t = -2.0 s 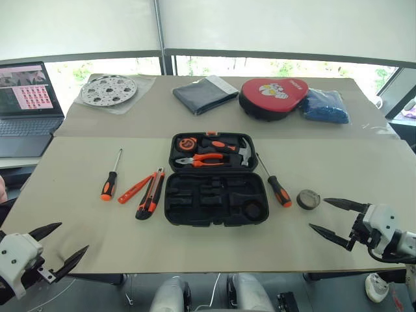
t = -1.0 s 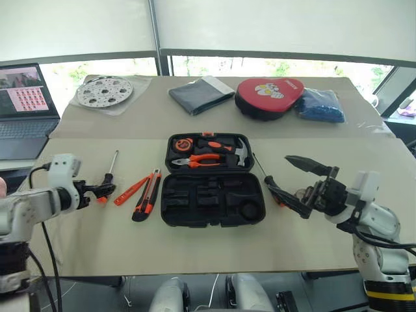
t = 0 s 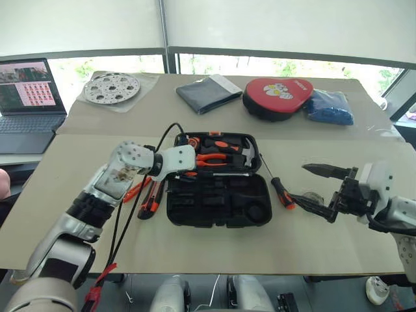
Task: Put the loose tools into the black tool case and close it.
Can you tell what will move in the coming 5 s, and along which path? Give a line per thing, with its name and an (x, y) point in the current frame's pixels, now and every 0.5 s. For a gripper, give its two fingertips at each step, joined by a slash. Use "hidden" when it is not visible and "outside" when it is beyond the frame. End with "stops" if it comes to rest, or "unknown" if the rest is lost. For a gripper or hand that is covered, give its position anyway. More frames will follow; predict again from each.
black and orange screwdriver: (208, 174) (212, 182) (212, 177) (207, 178) stops
black and orange screwdriver: (280, 187) (280, 187) (280, 187) (280, 187) (280, 187) (280, 187) (280, 187) (288, 186) (280, 147) (229, 181) (232, 187)
left gripper: (197, 172)/(198, 177) (205, 179)/(205, 184) (211, 175)/(211, 180) (209, 169)/(212, 177) (209, 173)/(212, 179) (195, 164)/(198, 175) (143, 182)/(153, 214) (162, 187)/(169, 224) (157, 178)/(168, 212) (142, 197)/(154, 229) (145, 192)/(158, 224)
right gripper: (302, 166)/(287, 194) (309, 179)/(294, 205) (309, 183)/(296, 209) (307, 185)/(292, 211) (315, 184)/(296, 206) (333, 190)/(307, 205) (313, 178)/(292, 193) (286, 183)/(280, 189) (282, 147)/(275, 155) (233, 176)/(231, 188) (235, 178)/(233, 191)

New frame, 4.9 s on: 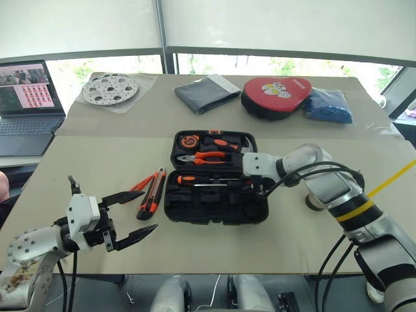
orange voltage tester pen: (136, 189) (136, 189) (136, 189) (136, 189) (136, 189) (136, 189) (130, 185) (180, 187) (196, 191) stops
left gripper: (145, 192)/(158, 225) (146, 189)/(159, 221) (136, 193)/(150, 221) (88, 209)/(109, 226) (55, 218)/(81, 228) (115, 185)/(133, 197) (128, 180)/(136, 186) (173, 183)/(176, 190) (191, 188)/(192, 196) (191, 187)/(191, 197) (207, 174)/(203, 191)
right gripper: (237, 181)/(234, 190) (228, 171)/(228, 192) (229, 182)/(225, 188) (256, 177)/(248, 195) (283, 174)/(272, 200) (257, 156)/(247, 190) (250, 153)/(242, 189) (269, 172)/(264, 203) (274, 182)/(269, 212) (273, 182)/(267, 212) (268, 180)/(262, 211)

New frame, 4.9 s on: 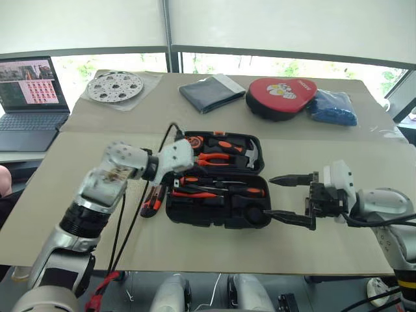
orange and black utility knife: (155, 194) (155, 194) (155, 194) (155, 194) (157, 193) (162, 190) (169, 184) (176, 179) (203, 207) (212, 212) (210, 212)
black tape roll: (316, 200) (316, 200) (316, 200) (316, 200) (319, 201) (321, 202) (322, 203) (322, 204) (321, 204) (325, 206) (321, 203)
left gripper: (208, 172)/(203, 191) (201, 183)/(202, 192) (196, 188)/(200, 193) (142, 196)/(152, 213) (100, 204)/(119, 225) (120, 191)/(137, 206) (148, 182)/(158, 197) (177, 173)/(178, 189) (199, 201)/(199, 214) (206, 205)/(207, 220) (212, 186)/(204, 206)
right gripper: (268, 181)/(263, 212) (268, 179)/(262, 209) (272, 176)/(265, 205) (311, 190)/(296, 216) (304, 178)/(287, 207) (280, 160)/(265, 195) (282, 167)/(270, 202) (285, 174)/(275, 209) (285, 179)/(275, 214) (284, 179)/(273, 213) (282, 179)/(271, 213)

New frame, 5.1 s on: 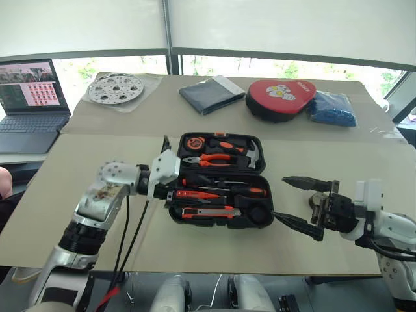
black and orange screwdriver: (209, 182) (209, 182) (209, 182) (209, 182) (209, 182) (209, 182) (209, 182) (209, 182) (209, 182) (209, 182) (209, 193)
black and orange screwdriver: (239, 191) (239, 191) (239, 191) (239, 191) (239, 191) (239, 191) (240, 191) (241, 192) (241, 192) (241, 192) (241, 202)
orange voltage tester pen: (200, 194) (200, 194) (200, 194) (200, 194) (200, 194) (200, 194) (200, 195) (201, 196) (202, 196) (202, 196) (199, 208)
orange and black utility knife: (209, 213) (209, 213) (210, 213) (210, 213) (210, 213) (210, 213) (210, 213) (210, 213) (210, 213) (210, 213) (210, 227)
black tape roll: (320, 203) (320, 203) (320, 203) (320, 203) (323, 202) (326, 201) (300, 204) (268, 211) (262, 214) (261, 214) (263, 227)
black tool case: (222, 182) (222, 182) (222, 182) (222, 182) (222, 182) (222, 182) (222, 182) (223, 183) (224, 183) (224, 183) (223, 193)
left gripper: (213, 181)/(203, 203) (205, 201)/(207, 205) (211, 203)/(214, 207) (177, 173)/(185, 199) (176, 182)/(181, 213) (176, 190)/(177, 227) (172, 192)/(175, 227) (167, 192)/(173, 226) (170, 184)/(175, 206) (178, 173)/(180, 180) (171, 184)/(174, 189)
right gripper: (281, 179)/(271, 213) (283, 178)/(271, 209) (283, 179)/(271, 209) (331, 193)/(311, 218) (329, 198)/(316, 214) (326, 202)/(320, 209) (299, 205)/(294, 212) (266, 211)/(262, 220) (259, 198)/(260, 210) (263, 179)/(262, 184) (269, 182)/(266, 188)

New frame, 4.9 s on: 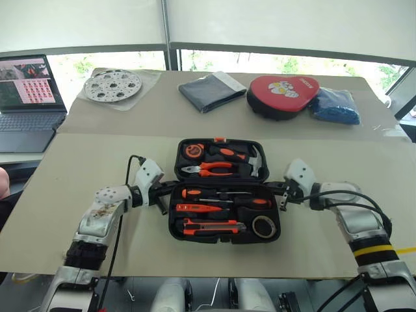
orange and black utility knife: (211, 227) (208, 228) (208, 228) (207, 228) (206, 227) (206, 232) (208, 236) hidden hidden hidden hidden
black tool case: (224, 192) (221, 194) (221, 194) (220, 190) (218, 185) (220, 200) (223, 216) (221, 217) (213, 204) (210, 196) (211, 196)
left gripper: (177, 183)/(179, 187) (147, 190)/(156, 199) (174, 168)/(175, 172) (172, 166)/(173, 170) (171, 163)/(171, 168) (162, 181)/(165, 187) (154, 194)/(157, 200) (162, 188)/(163, 191) (168, 187)/(169, 191) (175, 175)/(175, 179) (194, 175)/(194, 178)
right gripper: (264, 184)/(263, 188) (288, 175)/(279, 187) (261, 162)/(259, 166) (261, 161)/(259, 165) (262, 160)/(260, 163) (272, 175)/(271, 183) (289, 206)/(289, 214) (279, 237)/(278, 240) (251, 217)/(249, 220) (252, 214)/(250, 216) (244, 222)/(243, 224)

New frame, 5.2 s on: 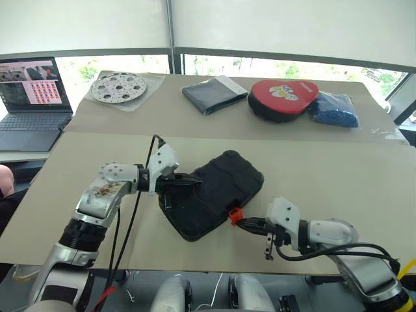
left gripper: (202, 179)/(202, 182) (205, 179)/(206, 182) (205, 181)/(205, 183) (205, 182)/(205, 185) (203, 183)/(204, 185) (203, 183)/(203, 185) (202, 182)/(203, 185) (203, 184)/(204, 187) (204, 186)/(204, 189) stops
right gripper: (237, 221)/(236, 224) (231, 217)/(230, 219) (239, 206)/(238, 209) (242, 209)/(226, 226) (235, 211)/(224, 221) (235, 212)/(226, 220) (237, 211)/(228, 220) (237, 212)/(227, 221) (233, 210)/(223, 219) (231, 207)/(218, 220) (231, 213)/(230, 216)

